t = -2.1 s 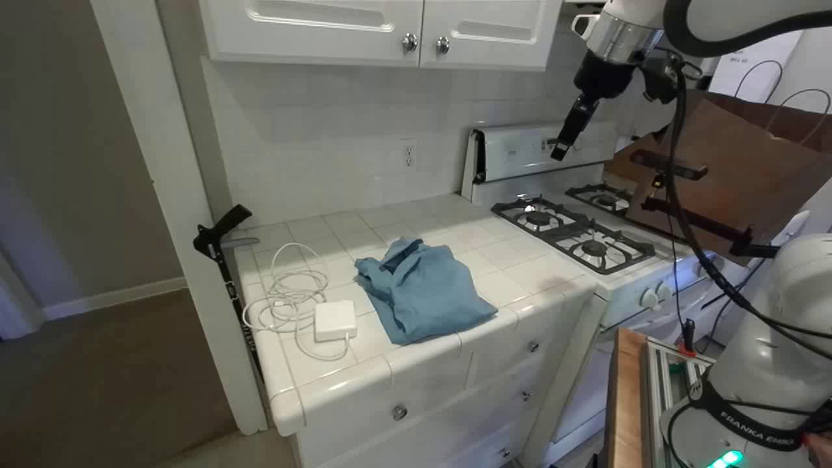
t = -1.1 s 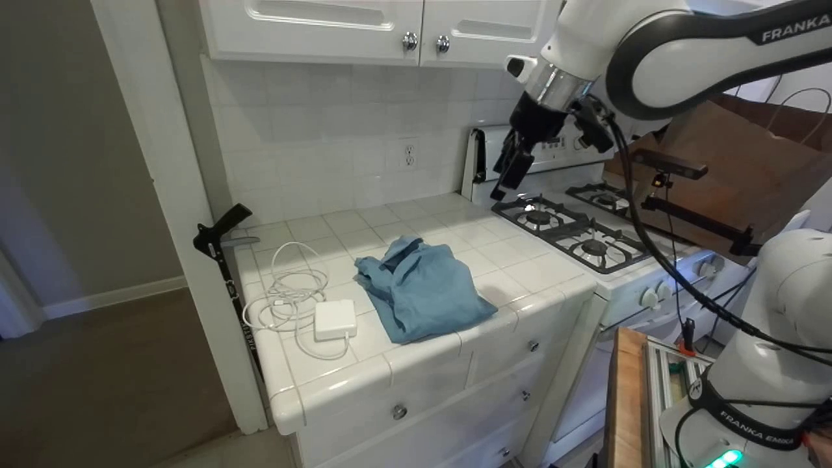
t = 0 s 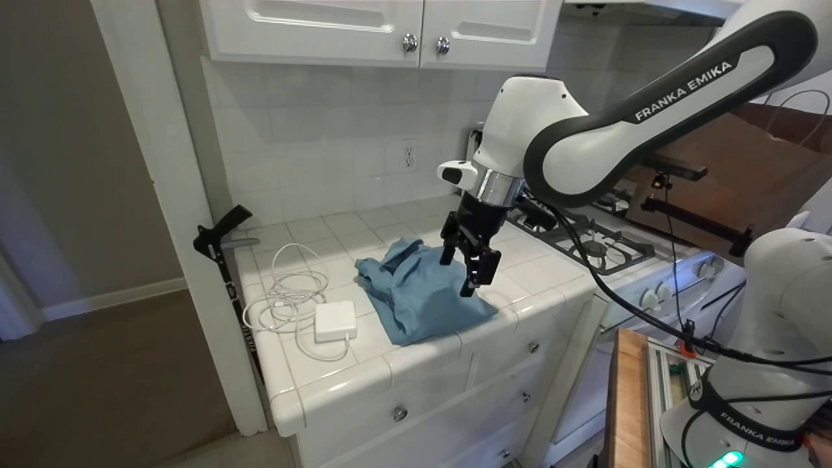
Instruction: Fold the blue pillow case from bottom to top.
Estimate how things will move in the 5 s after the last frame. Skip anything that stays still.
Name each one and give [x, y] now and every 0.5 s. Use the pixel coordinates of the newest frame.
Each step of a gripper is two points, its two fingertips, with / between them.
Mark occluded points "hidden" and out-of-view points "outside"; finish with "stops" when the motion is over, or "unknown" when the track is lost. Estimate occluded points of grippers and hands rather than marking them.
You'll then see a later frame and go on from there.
gripper: [445, 264]/[464, 293] [449, 292]/[470, 324] [440, 285]/[459, 321] [442, 287]/[461, 323] [439, 291]/[457, 327] [441, 286]/[462, 321] [442, 284]/[462, 320] [440, 291]/[458, 329] [435, 298]/[447, 324] [431, 302]/[438, 320] [423, 314]/[424, 316]

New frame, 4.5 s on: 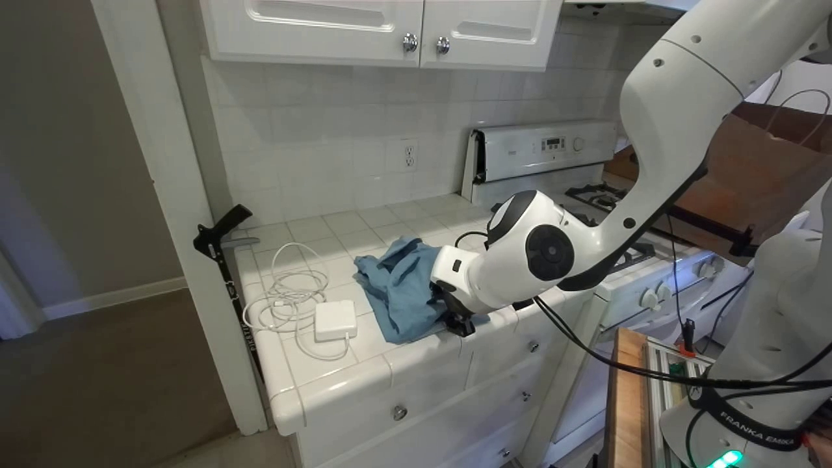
blue pillow case: [417, 292] [408, 299] [400, 307] [403, 310] [404, 295] [400, 293] [396, 292] [396, 287] [403, 278] [407, 273] [408, 272]
gripper: [431, 303]/[437, 320] [423, 315]/[424, 317] [409, 321]/[410, 323] [422, 339]/[423, 341] [422, 281]/[423, 283] [413, 230]/[414, 231] [404, 269]/[404, 270] [407, 270]/[407, 271] [418, 263]/[418, 264] [433, 257]/[432, 258] [424, 263]/[424, 265]

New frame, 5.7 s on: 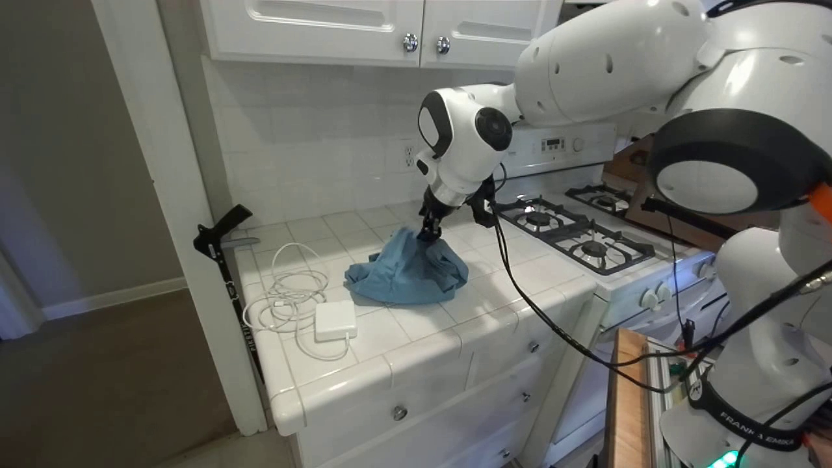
gripper: [423, 216]/[422, 238] [406, 194]/[401, 228] [406, 224]/[402, 238] [393, 238]/[393, 238] [399, 254]/[399, 254] [403, 253]/[403, 253] [398, 255]/[398, 256] [390, 268]/[390, 268] [390, 267]/[390, 268] [385, 253]/[385, 253] [409, 259]/[409, 259]

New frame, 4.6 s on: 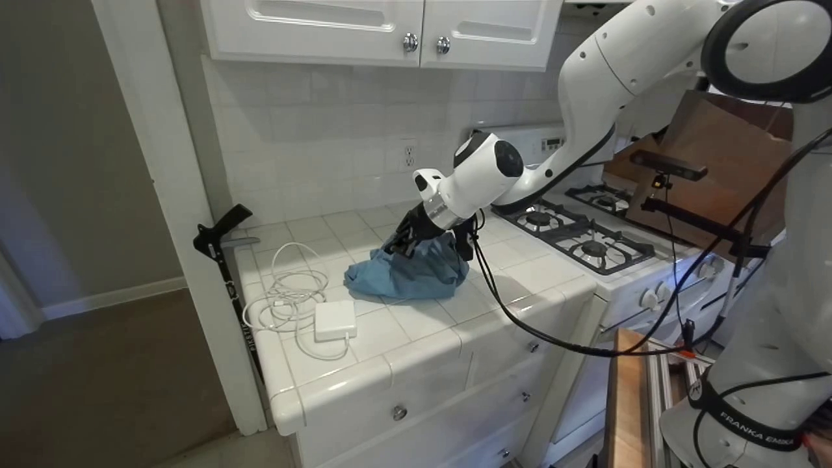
gripper: [388, 252]/[388, 253] [416, 261]/[416, 261] [438, 251]/[438, 251] [446, 245]/[446, 245] [457, 246]/[457, 247] [459, 248]/[459, 249] [450, 255]/[450, 256] [450, 274]/[450, 275] [449, 274]/[449, 274] [446, 272]/[446, 272] [445, 239]/[445, 240]

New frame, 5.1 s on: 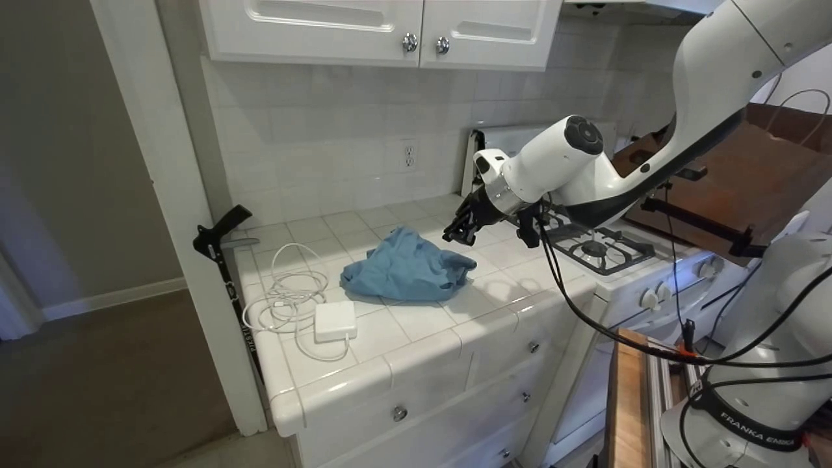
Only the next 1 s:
gripper: [446, 234]/[446, 238] [450, 234]/[443, 252] [464, 223]/[448, 243]

